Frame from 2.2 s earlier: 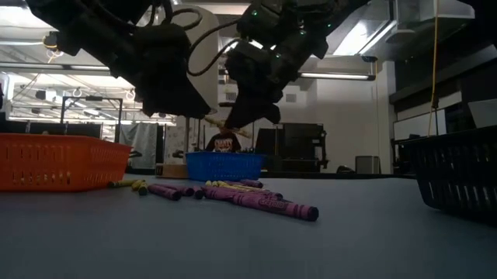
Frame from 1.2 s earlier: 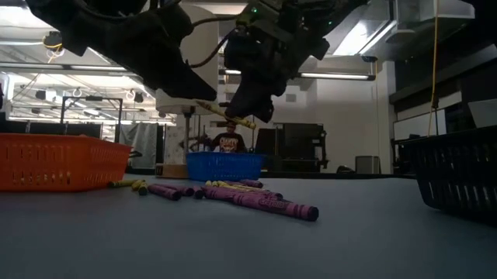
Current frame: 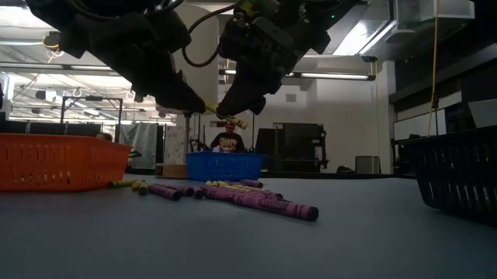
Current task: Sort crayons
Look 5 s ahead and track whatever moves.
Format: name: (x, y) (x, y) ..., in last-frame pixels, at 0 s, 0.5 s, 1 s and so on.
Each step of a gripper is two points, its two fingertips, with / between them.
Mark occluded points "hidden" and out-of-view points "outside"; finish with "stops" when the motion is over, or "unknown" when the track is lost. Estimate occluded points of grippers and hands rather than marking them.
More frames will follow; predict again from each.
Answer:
yellow crayon: (222, 114) (222, 115) (222, 115) (197, 114) (166, 112) (135, 110) (87, 117) hidden hidden hidden hidden
robot's left gripper: (206, 108)/(203, 103) (208, 106)/(206, 102) (207, 105)/(207, 104) (207, 105)/(207, 104) (199, 114)/(199, 114) (135, 98)/(134, 97) (78, 99)/(77, 98) (85, 112)/(77, 107) (88, 114)/(76, 106) stops
robot's right gripper: (219, 111)/(219, 113) (219, 114)/(219, 116) (219, 114)/(219, 116) (219, 115)/(219, 116) (221, 113)/(221, 120) (238, 125)/(239, 134) (237, 124)/(239, 134) (235, 130)/(241, 136) (239, 144)/(249, 147) (236, 176)/(248, 177) (241, 193)/(253, 191)

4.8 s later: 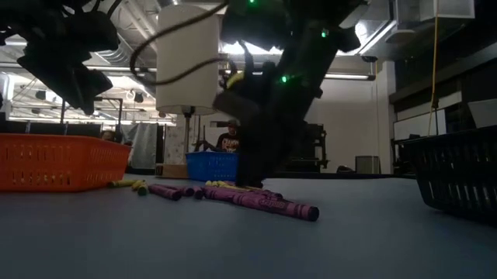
yellow-green crayon: (247, 189) (262, 190) (274, 190) (274, 188) (310, 125) (406, 91) (475, 88) hidden hidden hidden hidden
robot's right gripper: (239, 186)/(251, 186) (243, 196)/(253, 194) (248, 196)/(250, 196) (249, 193)/(251, 193) (278, 134)/(279, 134) (377, 115)/(376, 116) (488, 98)/(483, 99) outside outside/(486, 99) outside/(482, 99) (437, 103)/(413, 110)

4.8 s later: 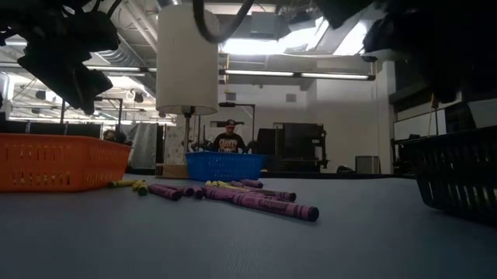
purple crayon: (262, 194) (262, 194) (262, 194) (263, 194) (267, 193) (267, 193) (264, 191) (245, 182) (223, 143) (230, 137) (232, 137)
yellow crayon: hidden hidden hidden hidden (208, 184) (206, 184) (202, 184) (186, 184) stops
robot's right gripper: (488, 93)/(453, 103) (337, 121)/(332, 122) (276, 140)/(279, 141) (269, 178)/(274, 174) (272, 202)/(278, 197) (272, 202)/(278, 197) (274, 200)/(276, 198) (259, 185)/(260, 185) (229, 138)/(230, 138) (239, 138)/(240, 138) (239, 139)/(240, 139)

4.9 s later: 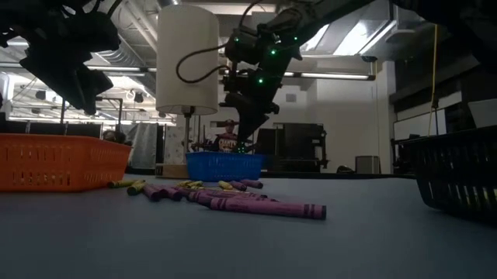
yellow crayon: (183, 184) (183, 184) (183, 184) (183, 184) (183, 184) (179, 184) (167, 184) (172, 184) (179, 172) (173, 152) (153, 126)
robot's left gripper: (93, 112)/(82, 105) (125, 87)/(116, 77) (177, 83)/(172, 72) (197, 127)/(199, 119) (190, 173)/(195, 169) (185, 182)/(191, 179) (178, 186)/(182, 185) (178, 186)/(179, 186) (181, 184)/(181, 184) (198, 145)/(199, 145) (150, 130)/(149, 130)
robot's right gripper: (239, 139)/(240, 139) (238, 139)/(240, 139) (240, 137)/(245, 137) (267, 104)/(270, 105) (298, 79)/(299, 79) (298, 66)/(298, 68) (294, 63)/(295, 65) (289, 108)/(291, 109) (280, 134)/(282, 136) (269, 127)/(271, 129) (269, 127)/(272, 129)

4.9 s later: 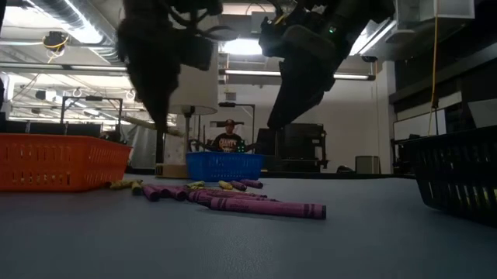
purple crayon: (238, 185) (238, 185) (238, 185) (238, 185) (238, 185) (238, 185) (238, 185) (241, 185) (235, 185) (233, 185) (224, 161)
robot's left gripper: (163, 130)/(163, 130) (115, 122)/(115, 122) (95, 119)/(94, 121) (104, 120)/(104, 125) (122, 84)/(122, 86) (120, 70)/(120, 70) (120, 98)/(120, 97) (122, 96)/(123, 95) stops
robot's right gripper: (269, 127)/(272, 129) (263, 125)/(266, 128) (240, 129)/(244, 132) (215, 128)/(222, 133) (215, 125)/(225, 131) (229, 130)/(239, 134) (230, 163)/(241, 164) (233, 178)/(244, 179) (233, 195)/(244, 195) (238, 196)/(239, 196) (228, 165)/(229, 165)

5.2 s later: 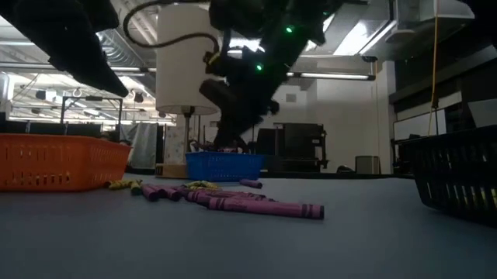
purple crayon: (219, 149) (224, 140) (231, 141) hidden hidden hidden hidden hidden hidden hidden hidden
robot's left gripper: (128, 95)/(127, 93) (141, 100)/(141, 97) (154, 96)/(154, 91) (175, 98)/(175, 93) (191, 82)/(190, 74) (198, 66)/(192, 55) (182, 88)/(164, 81) (181, 121)/(160, 118) (169, 133)/(153, 133) (159, 175)/(141, 178) (153, 193)/(133, 196)
robot's right gripper: (219, 145)/(220, 145) (227, 135)/(228, 134) (235, 140)/(236, 140) (235, 140)/(236, 140) (233, 141)/(238, 139) (238, 130)/(244, 128) (253, 107)/(258, 106) (254, 108)/(258, 107) (257, 110)/(262, 109) stops

